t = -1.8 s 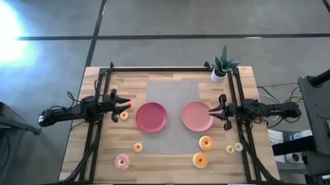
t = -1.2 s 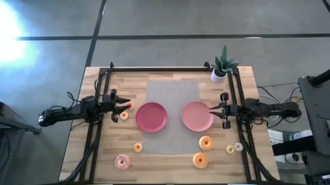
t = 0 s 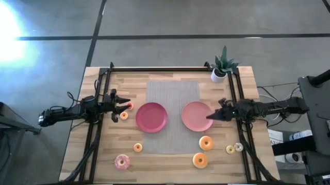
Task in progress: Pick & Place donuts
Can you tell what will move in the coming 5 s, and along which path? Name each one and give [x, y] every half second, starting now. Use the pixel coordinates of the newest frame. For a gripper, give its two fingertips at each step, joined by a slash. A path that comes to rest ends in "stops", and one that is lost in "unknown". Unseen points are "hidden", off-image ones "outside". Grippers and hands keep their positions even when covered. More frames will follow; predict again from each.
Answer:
robot's right gripper: [206, 118]/[206, 118] [218, 131]/[219, 127] [237, 139]/[235, 134] [239, 142]/[237, 137] [239, 146]/[238, 141] [237, 148]/[235, 142] [241, 150]/[240, 145] [240, 149]/[239, 147] [220, 139]/[220, 139] [210, 121]/[210, 121] [207, 123]/[208, 120]

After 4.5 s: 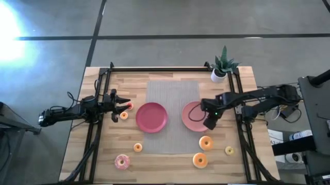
small yellow donut: [229, 151] [229, 151] [229, 151] [229, 151] hidden hidden hidden [204, 110] [204, 111] hidden [204, 111]
robot's right gripper: [210, 121]/[210, 121] [207, 123]/[208, 120] [218, 125]/[218, 119] [231, 145]/[229, 139] [230, 149]/[228, 143] [228, 150]/[228, 147] [219, 131]/[219, 131] [208, 111]/[209, 110] [205, 110]/[207, 107] [202, 126]/[200, 121] [172, 123]/[172, 118]

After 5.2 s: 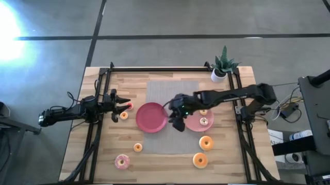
small red donut: [129, 106] [129, 106] [129, 106] [129, 106] [129, 106] [130, 106] [132, 103] [140, 101] [150, 98] [160, 96] hidden
robot's left gripper: [130, 101]/[131, 106] [130, 102]/[128, 101] [129, 98]/[129, 98] [125, 104]/[127, 105] [123, 104]/[126, 105] [126, 106]/[128, 106] [130, 103]/[132, 103] [139, 98]/[139, 98] [147, 96]/[147, 96] [159, 97]/[159, 97] [159, 98]/[159, 98]
robot's right gripper: [170, 122]/[170, 118] [169, 121]/[171, 118] [169, 120]/[171, 117] [170, 120]/[172, 117] [170, 118]/[172, 115] [171, 118]/[172, 115] [171, 119]/[173, 115] [168, 111]/[170, 109] [159, 99]/[162, 98] stops

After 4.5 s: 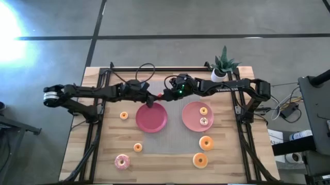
small red donut: [160, 96] hidden hidden hidden hidden hidden hidden hidden [197, 107] stops
robot's left gripper: [159, 97]/[159, 97] [159, 98]/[159, 98] [158, 99]/[160, 101] [159, 106]/[161, 108] [158, 106]/[160, 109] [154, 108]/[156, 111] [119, 112]/[123, 115] [123, 115]/[127, 117] [126, 115]/[129, 119] [126, 117]/[129, 120] [128, 117]/[128, 117]
robot's right gripper: [159, 98]/[163, 98] [161, 99]/[162, 99] [170, 100]/[170, 100] [193, 111]/[193, 111] [195, 109]/[196, 108] [197, 106]/[202, 102] [194, 102]/[198, 97] [191, 104]/[195, 99] [191, 104]/[194, 99] [191, 104]/[195, 99] [183, 106]/[185, 101]

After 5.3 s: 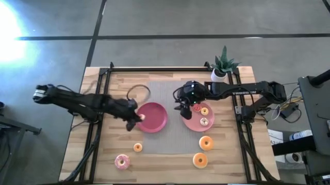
small blue-iced donut: [141, 117] [153, 121] [158, 121] [163, 118] [165, 117] [167, 115] [180, 113] [190, 111] hidden hidden hidden
robot's left gripper: [142, 119]/[142, 119] [152, 122]/[152, 122] [158, 121]/[158, 121] [163, 118]/[163, 118] [164, 116]/[164, 116] [166, 113]/[166, 114] [161, 111]/[162, 114] [160, 118]/[161, 121] [160, 117]/[161, 120] [147, 130]/[148, 134] [133, 144]/[133, 149]
robot's right gripper: [175, 109]/[175, 103] [166, 110]/[165, 103] [167, 116]/[165, 109] [167, 119]/[165, 112] [168, 118]/[166, 114] [168, 116]/[168, 116] [189, 111]/[189, 111] [192, 112]/[192, 112] [191, 112]/[193, 109] [192, 107]/[193, 102] [183, 117]/[183, 111]

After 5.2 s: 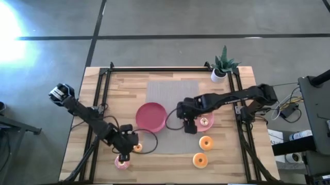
small orange donut: [138, 147] hidden hidden hidden hidden hidden [167, 138] [169, 136] [171, 134] [173, 133] [174, 133]
robot's left gripper: [135, 145]/[135, 150] [138, 149]/[139, 153] [140, 147]/[141, 153] [139, 149]/[140, 154] [140, 151]/[140, 151] [157, 141]/[157, 141] [166, 141]/[166, 141] [170, 136]/[170, 136] [171, 138]/[171, 138] [173, 134]/[173, 134] [172, 129]/[173, 132]
robot's right gripper: [184, 122]/[183, 116] [189, 125]/[189, 119] [190, 129]/[190, 122] [190, 127]/[190, 121] [186, 128]/[186, 122] [175, 138]/[173, 132] [174, 137]/[172, 131] [174, 139]/[171, 133] [175, 136]/[172, 131] [176, 137]/[173, 132] [178, 132]/[178, 132]

